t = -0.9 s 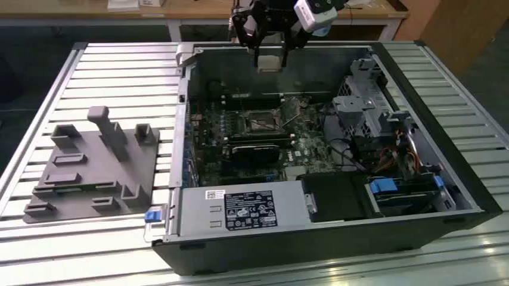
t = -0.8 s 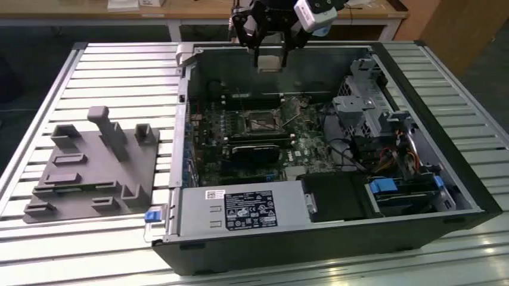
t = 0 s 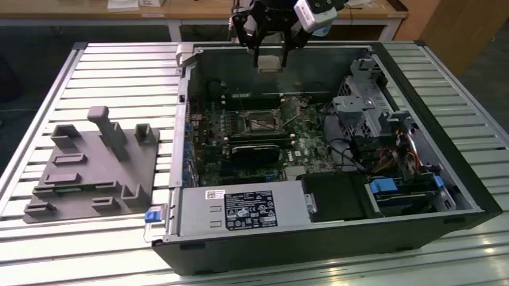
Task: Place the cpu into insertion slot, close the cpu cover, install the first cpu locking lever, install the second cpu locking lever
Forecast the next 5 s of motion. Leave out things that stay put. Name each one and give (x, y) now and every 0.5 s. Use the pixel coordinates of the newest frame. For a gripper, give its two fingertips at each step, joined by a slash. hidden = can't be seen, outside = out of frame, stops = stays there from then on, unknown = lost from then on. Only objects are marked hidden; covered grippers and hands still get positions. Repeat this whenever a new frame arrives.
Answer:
silver CPU chip: (270, 64) (269, 67) (269, 70) (269, 73) (269, 76) (269, 79) (268, 83) (268, 86) stops
gripper: (280, 72)/(257, 72) (280, 72)/(257, 72) (279, 75)/(257, 75) (279, 79)/(257, 79) (279, 82)/(257, 83) (278, 86)/(257, 86) (278, 89)/(257, 90) (278, 92)/(257, 92) (278, 94)/(257, 94) stops

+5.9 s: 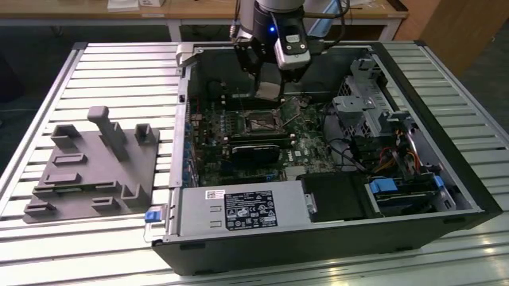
gripper: (279, 99)/(259, 95) (279, 100)/(259, 95) (280, 101)/(260, 95) (279, 102)/(261, 94) (279, 103)/(261, 95) (279, 104)/(262, 95) (279, 105)/(263, 95) (279, 106)/(263, 95) stops

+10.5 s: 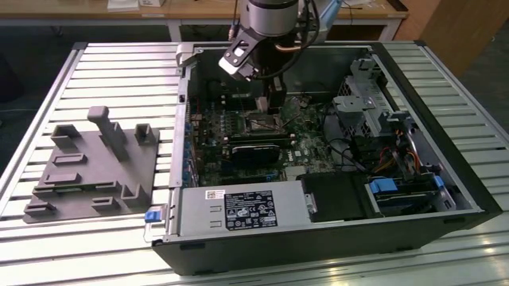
silver CPU chip: (266, 105) (266, 108) (266, 110) (266, 112) (265, 114) (265, 115) (264, 116) stops
gripper: (272, 118)/(268, 103) (272, 120)/(268, 106) (271, 123)/(268, 108) (271, 126)/(267, 111) (271, 127)/(267, 113) (270, 127)/(266, 113) (268, 127)/(265, 113) (267, 128)/(264, 114) stops

